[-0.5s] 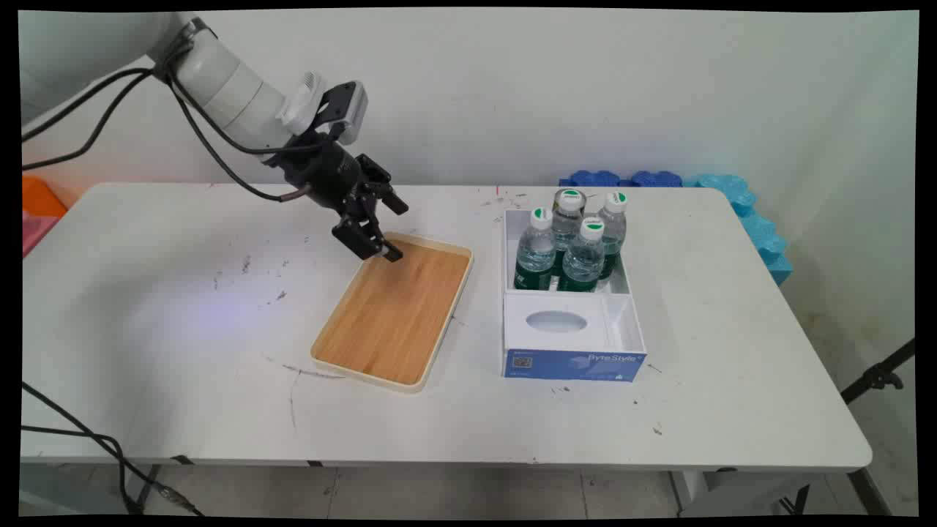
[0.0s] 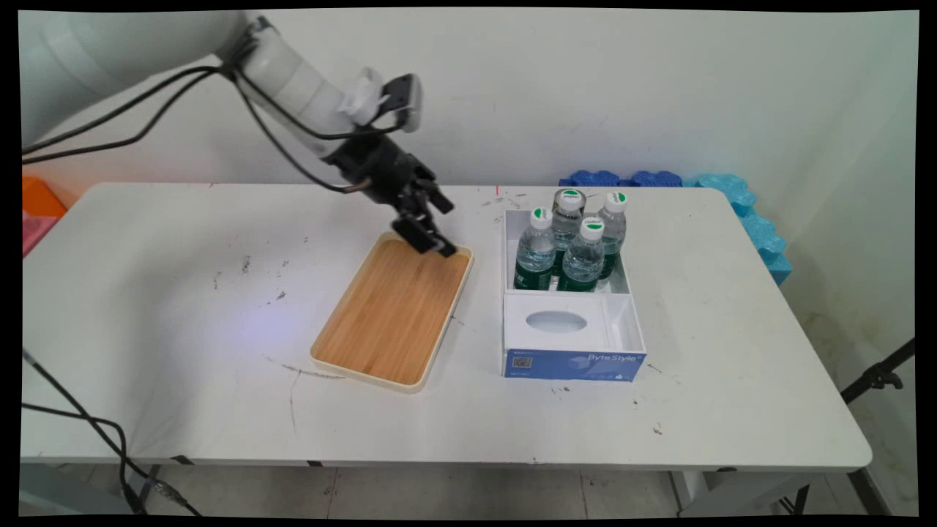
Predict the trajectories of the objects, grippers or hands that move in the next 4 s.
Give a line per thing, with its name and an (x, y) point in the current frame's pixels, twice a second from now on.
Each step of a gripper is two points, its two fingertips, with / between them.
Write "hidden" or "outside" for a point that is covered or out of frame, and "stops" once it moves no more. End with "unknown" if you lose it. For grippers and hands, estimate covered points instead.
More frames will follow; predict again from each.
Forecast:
clear water bottle with green label: (534, 258) (535, 258) (536, 259) (536, 258) (514, 233) (492, 209) (466, 195) (430, 206) (394, 217)
black robot gripper: (452, 253)/(449, 209) (485, 255)/(483, 219) (518, 257)/(516, 228) (547, 257)/(546, 236) (524, 232)/(523, 211) (501, 207)/(500, 186) (475, 192)/(474, 172) (438, 203)/(438, 184) (400, 214)/(402, 196)

